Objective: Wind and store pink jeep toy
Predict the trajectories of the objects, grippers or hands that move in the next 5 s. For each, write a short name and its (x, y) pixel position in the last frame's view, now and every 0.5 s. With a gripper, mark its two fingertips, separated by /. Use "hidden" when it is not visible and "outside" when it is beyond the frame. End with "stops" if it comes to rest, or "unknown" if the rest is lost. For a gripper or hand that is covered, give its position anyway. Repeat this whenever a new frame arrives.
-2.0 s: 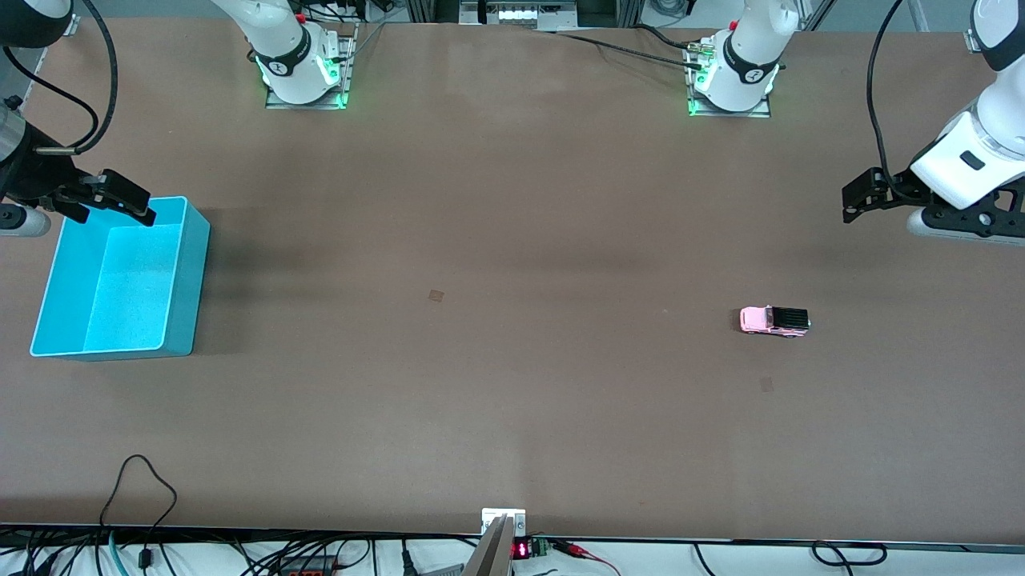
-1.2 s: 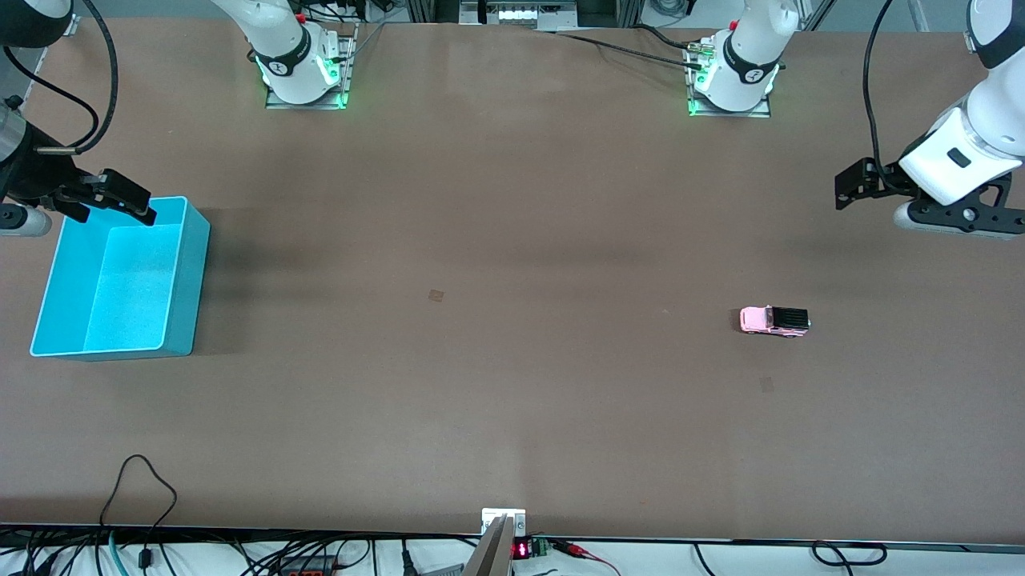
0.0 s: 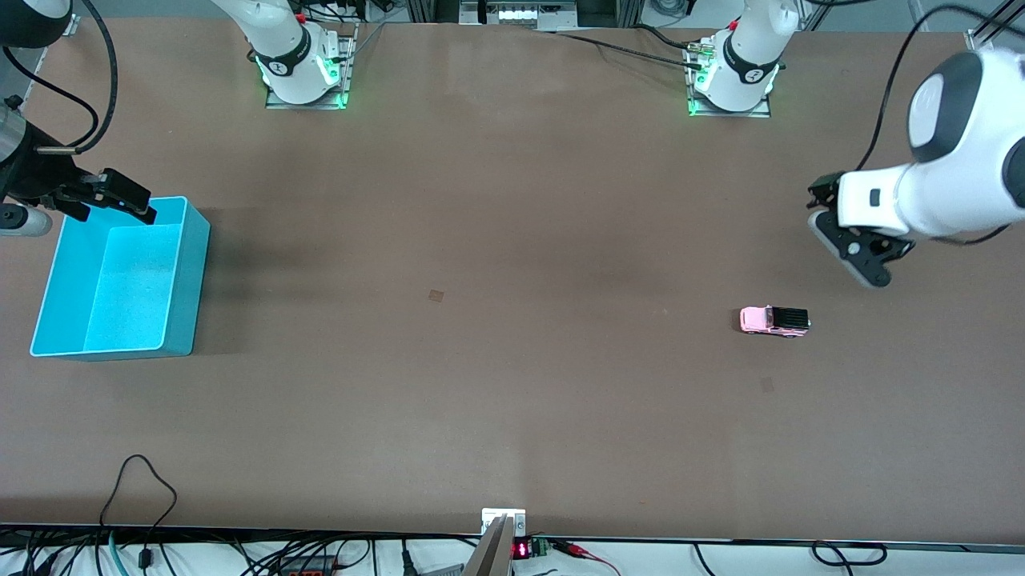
pink toy jeep: (775, 322) (775, 322) (775, 322) (775, 322) (775, 322) (801, 323) (838, 324) (866, 325) (866, 324) (859, 322) (834, 320)
robot's left gripper: (814, 205)/(851, 245) (804, 262)/(820, 308) (794, 290)/(800, 333) (781, 299)/(786, 335) (780, 309)/(783, 330) (783, 309)/(784, 330) (836, 312)/(839, 333) (878, 313)/(881, 334) (873, 306)/(876, 333) (874, 296)/(875, 338) (866, 275)/(876, 321)

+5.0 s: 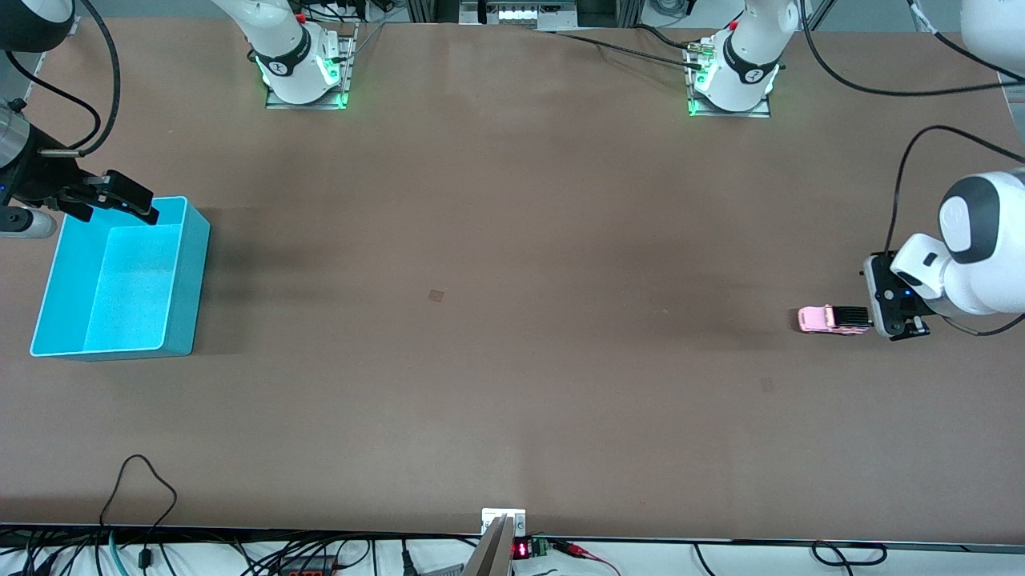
pink toy jeep: (833, 320) (780, 317) (704, 313) (627, 309) (541, 302) (477, 298) (411, 292) (379, 290) stops
robot's left gripper: (865, 274)/(875, 321) (823, 253)/(848, 299) (800, 245)/(847, 279) (812, 245)/(875, 254) (842, 222)/(905, 226) (835, 216)/(898, 222) stops
robot's right gripper: (93, 216)/(153, 219) (93, 216)/(153, 219) (93, 216)/(153, 219) (93, 216)/(153, 219) (93, 216)/(153, 219) (93, 216)/(153, 219) (94, 217)/(154, 219) (114, 220)/(172, 210) (184, 261)/(223, 223) (265, 301)/(286, 257) (333, 309)/(351, 268)

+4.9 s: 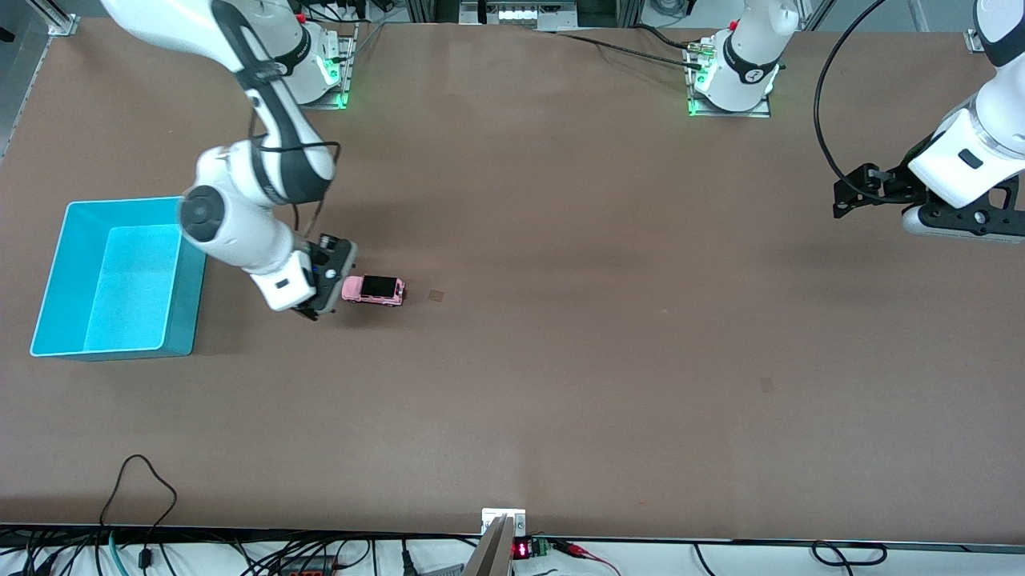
pink toy jeep: (373, 290) (373, 290) (373, 290) (357, 292) (317, 292) (258, 292) (193, 284) (142, 271) (123, 263) (135, 266) (143, 268)
robot's right gripper: (326, 308)/(345, 266) (363, 314)/(379, 276) (370, 305)/(381, 281) (366, 300)/(377, 280) (321, 300)/(338, 280) (239, 297)/(261, 282) (178, 290)/(203, 283) (123, 277)/(150, 274) (105, 269)/(131, 269) (120, 271)/(145, 271) (126, 271)/(153, 271)

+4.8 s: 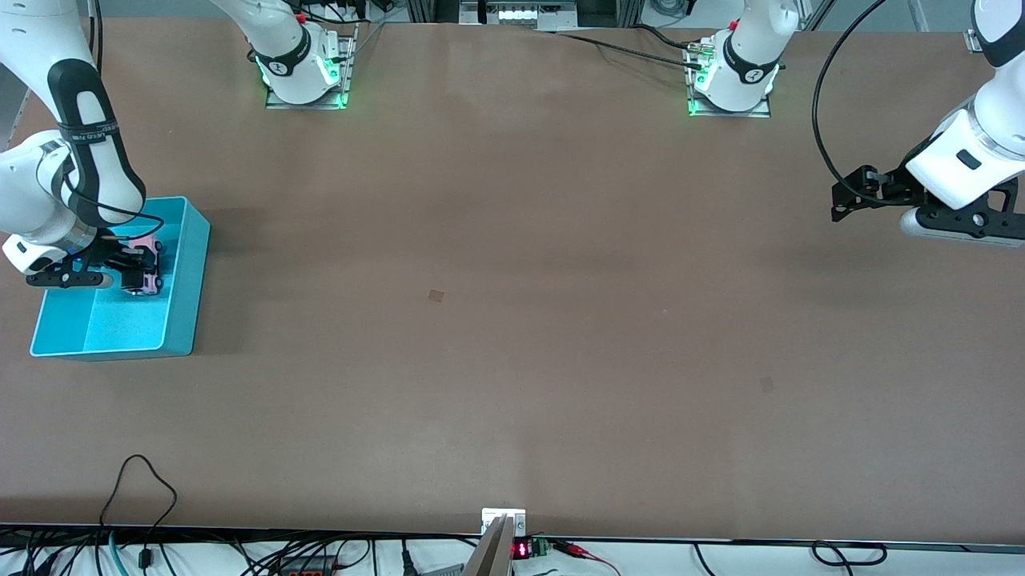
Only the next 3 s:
robot's right gripper: (128, 270)/(152, 270) (109, 280)/(153, 278) (88, 294)/(138, 284) (97, 282)/(148, 272) (107, 241)/(161, 236) (91, 216)/(150, 212) (93, 204)/(158, 201)

